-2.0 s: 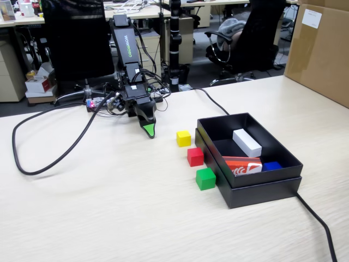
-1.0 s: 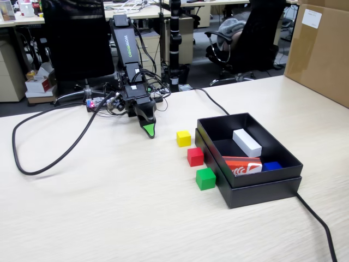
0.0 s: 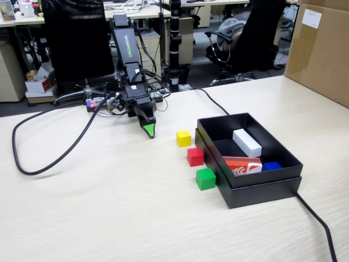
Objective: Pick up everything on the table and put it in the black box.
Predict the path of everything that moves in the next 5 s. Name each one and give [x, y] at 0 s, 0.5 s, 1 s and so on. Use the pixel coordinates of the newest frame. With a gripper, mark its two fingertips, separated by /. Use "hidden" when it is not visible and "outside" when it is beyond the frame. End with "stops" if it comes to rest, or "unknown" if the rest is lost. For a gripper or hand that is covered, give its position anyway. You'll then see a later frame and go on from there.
yellow cube: [184, 139] [184, 139] [184, 139] [184, 139] [183, 138] [182, 137] [180, 135] [187, 134] [206, 134] [225, 134] [231, 150]
robot gripper: [152, 138]/[152, 135] [151, 136]/[152, 131] [157, 127]/[159, 122] [169, 120]/[177, 119] [175, 126]/[186, 129] [176, 131]/[184, 134] [177, 135]/[183, 138] [185, 138]/[190, 140] [203, 137]/[211, 139] [221, 135]/[233, 138] [221, 140]/[239, 141]

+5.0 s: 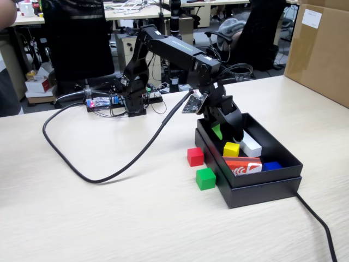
red cube: [195, 157] [195, 157] [195, 157] [195, 157] [195, 156] [195, 147] [199, 118] [217, 132] [221, 145] [219, 151] [219, 151]
robot gripper: [221, 140]/[239, 141] [208, 105]/[227, 92] [178, 134]/[190, 138] [185, 146]/[198, 151] [191, 156]/[203, 161] [193, 150]/[199, 154] [196, 121]/[203, 124] [213, 132]/[222, 135] [220, 133]/[234, 134] [206, 135]/[222, 134] [190, 145]/[204, 144]

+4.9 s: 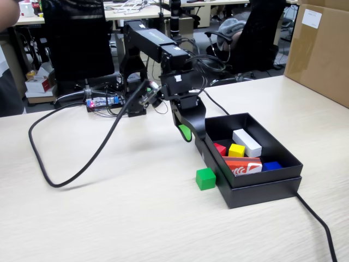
green cube: [206, 179] [206, 179] [206, 179] [205, 177] [204, 173] [208, 154] [232, 95] [231, 121] [228, 131] [229, 136] [230, 139]
robot gripper: [189, 141]/[202, 139] [196, 160]/[210, 161] [197, 169]/[210, 174] [198, 173]/[208, 179] [199, 175]/[206, 181] [204, 159]/[211, 162] [226, 102]/[238, 100] [226, 124]/[239, 127] [219, 132]/[232, 132] [196, 124]/[211, 116] [176, 123]/[190, 110]

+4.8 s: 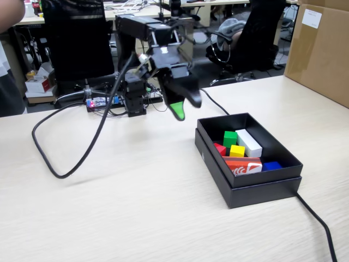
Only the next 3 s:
robot gripper: [182, 120]/[198, 107] [168, 128]/[179, 114] [155, 135]/[159, 122] [151, 137]/[153, 128] [150, 138]/[151, 135] stops

